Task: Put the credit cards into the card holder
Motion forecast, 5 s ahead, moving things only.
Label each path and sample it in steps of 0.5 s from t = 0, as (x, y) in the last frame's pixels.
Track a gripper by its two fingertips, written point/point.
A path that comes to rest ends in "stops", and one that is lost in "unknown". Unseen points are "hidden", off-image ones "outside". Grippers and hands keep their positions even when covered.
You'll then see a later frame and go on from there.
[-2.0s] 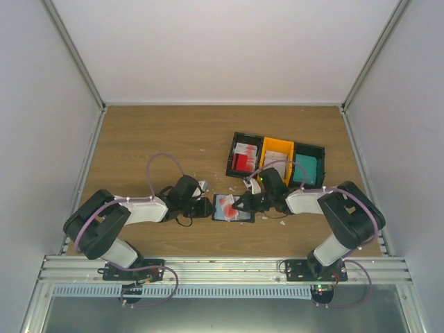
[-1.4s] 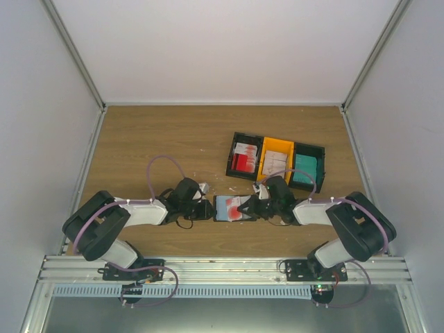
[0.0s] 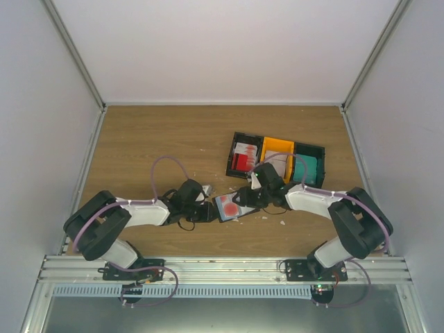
robot's left gripper: (216, 216)/(219, 216) (215, 213)/(218, 213) (215, 212)/(217, 212) (213, 210)/(216, 210) (216, 208)/(221, 207) (219, 208)/(224, 208) stops
robot's right gripper: (233, 200)/(242, 202) (233, 202)/(238, 202) (231, 204)/(232, 204) (230, 200)/(238, 199) (228, 207)/(234, 205) stops

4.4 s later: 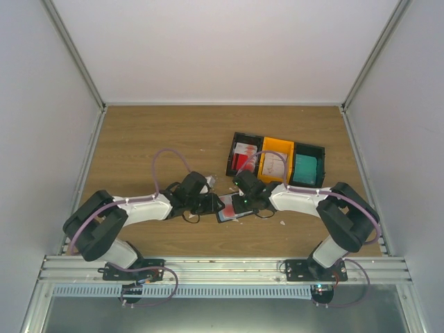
red and white credit card: (228, 207) (228, 207) (228, 207) (229, 207) (230, 207) (230, 207) (230, 206) (237, 205) (243, 203) stops
robot's left gripper: (218, 207)/(224, 206) (220, 208)/(224, 208) (219, 209)/(225, 208) (219, 208)/(224, 207) (218, 208)/(224, 207) (219, 208)/(224, 207) (222, 207)/(227, 206) (227, 206)/(232, 205) (240, 194)/(250, 193) (213, 175)/(225, 173) (207, 182)/(218, 180)
robot's right gripper: (236, 205)/(236, 205) (236, 205)/(236, 205) (236, 205)/(236, 205) (237, 205)/(239, 205) (235, 208)/(237, 208) (236, 208)/(237, 207) (236, 208)/(237, 207) (236, 201)/(244, 200) (263, 173)/(276, 174) (275, 153)/(283, 153) (267, 166)/(274, 166)

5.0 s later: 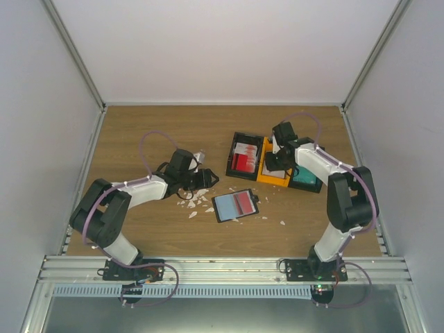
white patterned credit card: (274, 165) (265, 162) (261, 161) (261, 162) (262, 162) (262, 162) (260, 163) (260, 164) (260, 164) (260, 164) (255, 160)
black and yellow three-bin tray: (275, 162) (266, 159) (262, 158) (262, 158) (263, 159) (263, 158) (262, 161) stops
robot's left gripper: (207, 181)/(218, 179) (209, 180)/(220, 178) (215, 173)/(223, 171) (218, 172)/(225, 170) (219, 171)/(227, 169) (221, 169)/(228, 167) (223, 166)/(230, 163) stops
robot's right gripper: (268, 166)/(275, 165) (255, 157)/(263, 156) (251, 159)/(259, 157) (251, 165)/(259, 163) (253, 168)/(262, 165) (252, 167)/(261, 162) (250, 167)/(258, 162) (249, 168)/(255, 164) (246, 175)/(253, 171) (247, 173)/(251, 171) (252, 165)/(253, 165)

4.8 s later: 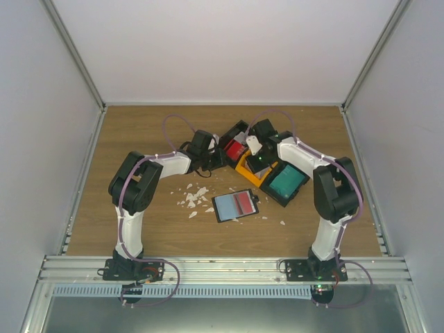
white patterned credit card: (257, 164) (250, 152) (236, 161) (227, 174) (226, 184) (225, 198) (226, 209) (231, 205) (232, 205) stops
robot's left gripper: (223, 163)/(231, 161) (219, 160)/(230, 157) (204, 161)/(217, 157) (217, 175)/(222, 171) (222, 176)/(222, 176) (219, 197)/(219, 197) (224, 207)/(224, 207) (228, 203)/(229, 203) (228, 204)/(228, 204) (231, 203)/(231, 203) (233, 205)/(233, 205)
robot's right gripper: (251, 168)/(251, 167) (253, 152)/(254, 152) (235, 158)/(235, 158) (227, 172)/(227, 172) (228, 170)/(231, 176) (244, 190)/(258, 191) (250, 206)/(263, 205) (252, 205)/(263, 204) (250, 206)/(257, 205) stops

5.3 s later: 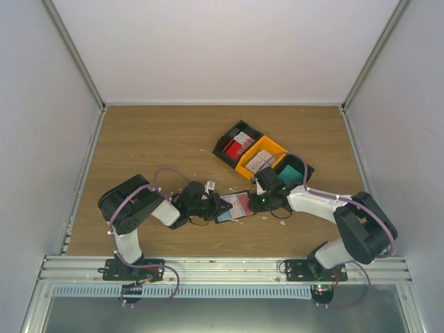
robot's left gripper: (232, 207)/(232, 207) (237, 204)/(238, 204) (236, 205)/(241, 203) (226, 207)/(239, 204) (216, 185)/(229, 183) (224, 179)/(234, 177) (230, 176)/(240, 174) (233, 175)/(241, 173) (235, 176)/(242, 174) stops
robot's right gripper: (248, 206)/(254, 205) (247, 207)/(253, 206) (246, 207)/(255, 206) (249, 193)/(262, 192) (255, 157)/(263, 156) (251, 162)/(258, 161) (251, 167)/(258, 165) (252, 167)/(258, 165) (250, 164)/(255, 163) (252, 167)/(258, 165) (252, 168)/(259, 166)

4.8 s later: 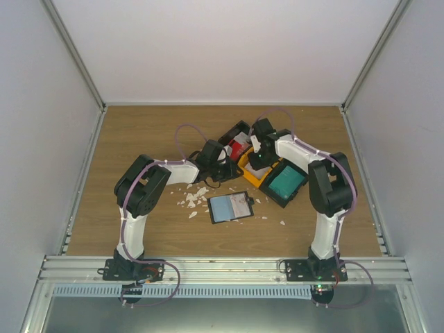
white patterned credit card: (258, 168) (258, 168) (258, 168) hidden hidden (257, 169) (256, 165) (244, 162) (237, 170) (235, 173) (236, 175)
robot's left gripper: (237, 175)/(243, 173) (238, 175)/(243, 173) (239, 175)/(244, 173) (239, 174)/(244, 173) (239, 174)/(244, 172) (236, 173)/(241, 171) (231, 171)/(239, 169) (225, 163)/(235, 163) (227, 163)/(229, 164) (228, 165)/(228, 165) (222, 169)/(227, 170)
robot's right gripper: (253, 167)/(259, 165) (251, 168)/(258, 166) (249, 168)/(256, 166) (246, 176)/(253, 174) (246, 174)/(253, 171) (249, 171)/(250, 170) (252, 162)/(253, 162) (244, 161)/(245, 161) (237, 168)/(237, 168) (237, 174)/(238, 172) (239, 177)/(239, 177)

